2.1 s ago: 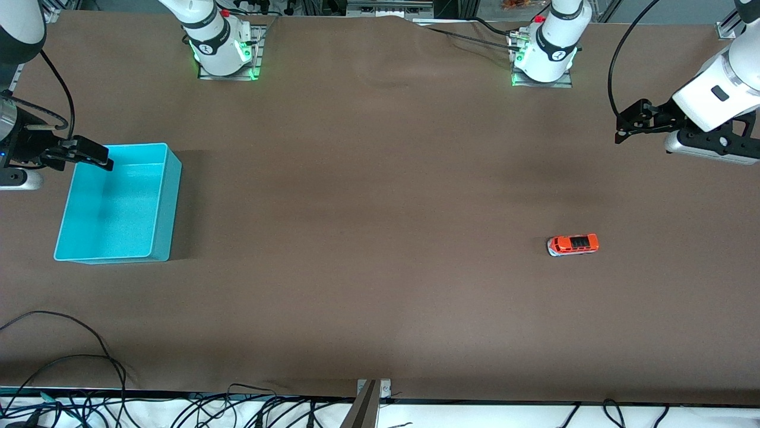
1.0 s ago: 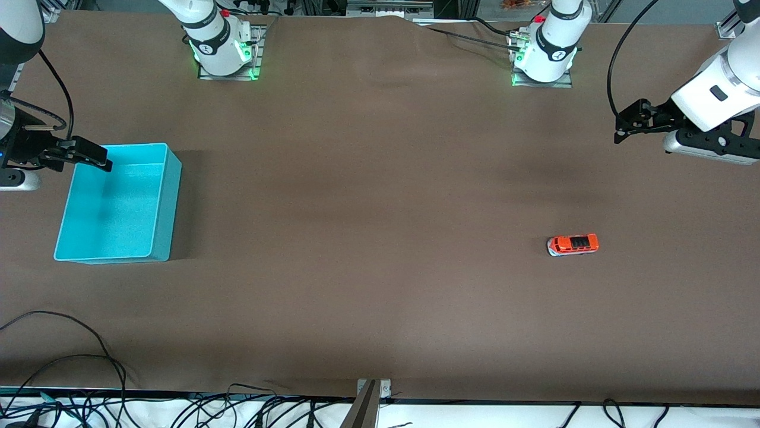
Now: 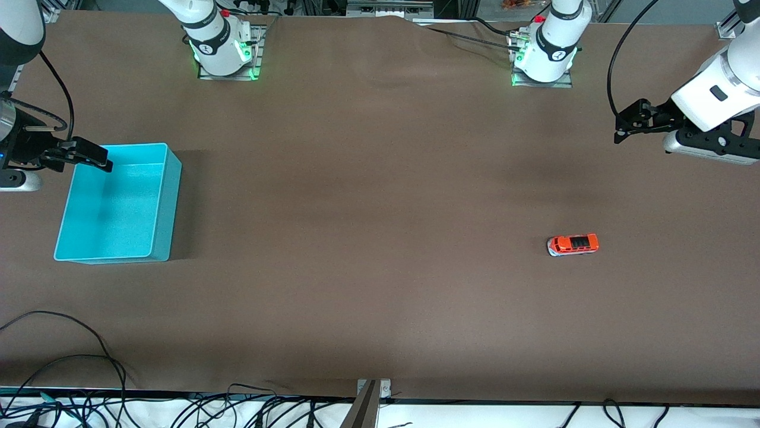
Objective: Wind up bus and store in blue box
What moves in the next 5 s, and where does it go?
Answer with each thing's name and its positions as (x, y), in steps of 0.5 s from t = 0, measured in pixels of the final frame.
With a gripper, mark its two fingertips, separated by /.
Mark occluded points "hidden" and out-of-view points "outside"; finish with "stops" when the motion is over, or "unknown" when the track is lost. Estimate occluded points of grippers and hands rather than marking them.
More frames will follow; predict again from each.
robot's left gripper: (618, 139)/(665, 147) (618, 139)/(665, 147) (618, 138)/(665, 147) (618, 138)/(665, 147) (618, 138)/(665, 147) (619, 138)/(666, 147) (622, 139)/(669, 147) (628, 150)/(671, 165) (608, 179)/(643, 204) (586, 205)/(608, 235) (578, 218)/(592, 249)

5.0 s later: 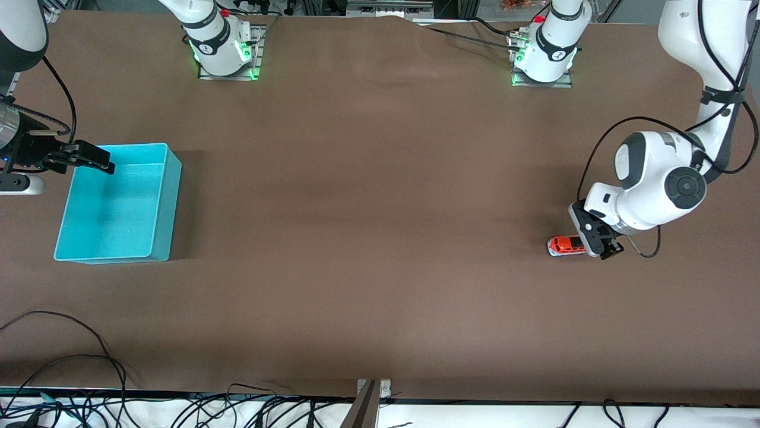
orange toy bus: (572, 245) (572, 245) (572, 245) (572, 245) (582, 244) (597, 242) (613, 241) (631, 239) (644, 237) (653, 235) (660, 234)
robot's left gripper: (578, 218)/(592, 249) (573, 227)/(582, 257) (569, 229)/(576, 257) (569, 235)/(573, 252) (569, 235)/(572, 252) (579, 235)/(582, 252) (605, 234)/(609, 251) (629, 232)/(632, 248) (644, 230)/(646, 246) (653, 228)/(655, 245) (659, 227)/(662, 244)

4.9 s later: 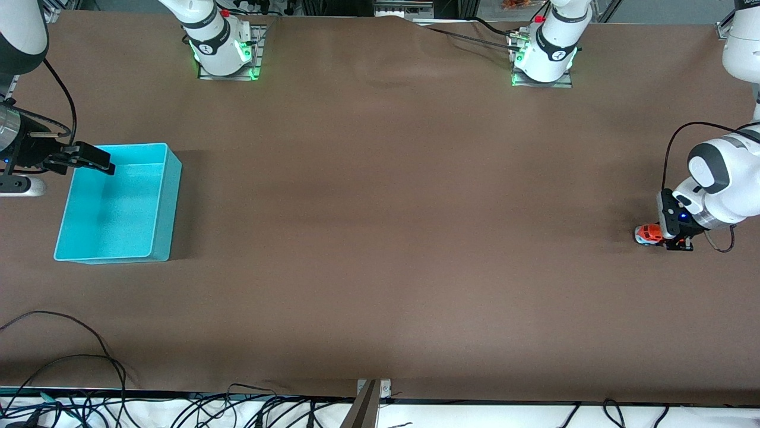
orange toy bus: (659, 234) (661, 234) (662, 230) (649, 228) (578, 227) (446, 224) (285, 222) (203, 219) stops
robot's left gripper: (658, 228)/(661, 244) (661, 227)/(664, 244) (659, 223)/(662, 241) (664, 212)/(672, 241) (697, 183)/(714, 216) (681, 173)/(706, 207) (652, 174)/(682, 206) (650, 173)/(681, 204) (654, 166)/(689, 195) (647, 161)/(690, 183) (644, 131)/(695, 141)
robot's right gripper: (69, 170)/(111, 170) (69, 171)/(112, 171) (69, 171)/(112, 171) (69, 171)/(111, 171) (69, 171)/(111, 171) (69, 171)/(111, 171) (70, 172)/(112, 172) (71, 172)/(113, 172) (72, 172)/(114, 173) (78, 175)/(119, 175) (97, 176)/(136, 176)

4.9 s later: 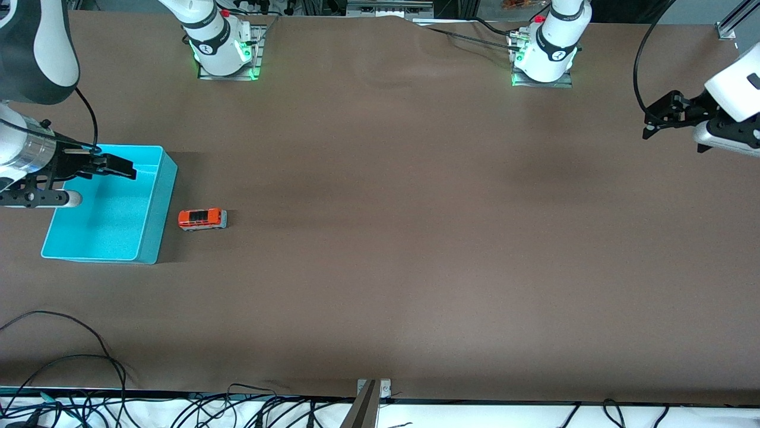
orange toy bus: (203, 219) (203, 219) (203, 219) (203, 219) (203, 219) (203, 219) (203, 219) (203, 219) (200, 219) (186, 215) (163, 197)
robot's left gripper: (647, 134)/(697, 147) (642, 123)/(693, 133) (644, 124)/(696, 133) (644, 124)/(696, 132) (647, 125)/(698, 132) (650, 125)/(701, 132) stops
robot's right gripper: (94, 175)/(133, 175) (122, 183)/(159, 182) (159, 191)/(192, 195) (171, 184)/(199, 197) (184, 187)/(202, 209) (194, 195)/(205, 220) (196, 201)/(204, 226) (197, 203)/(206, 227) (201, 211)/(206, 225) (187, 208)/(193, 224) (160, 191)/(172, 204)

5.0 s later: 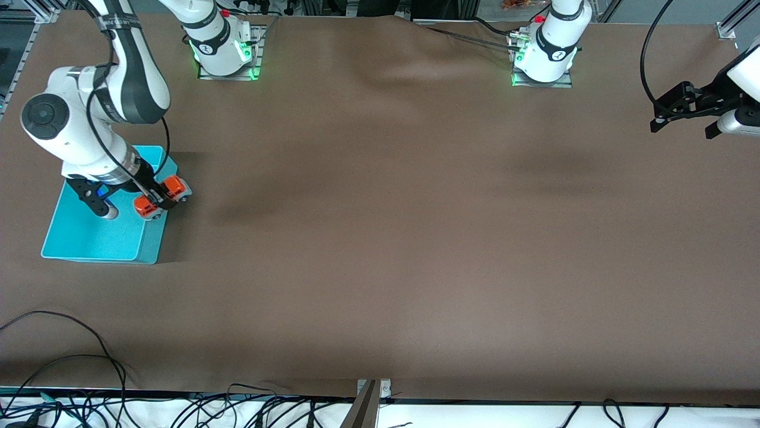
orange toy bus: (163, 197) (106, 185) (99, 185) (99, 186) (103, 188) stops
robot's right gripper: (160, 191)/(172, 204) (102, 180)/(121, 188) (87, 178)/(108, 181) (101, 183)/(120, 186) (102, 186)/(122, 188) (97, 189)/(128, 193) (79, 184)/(115, 189) (72, 178)/(112, 184) (80, 168)/(119, 176) (95, 161)/(133, 167) (108, 161)/(145, 169)

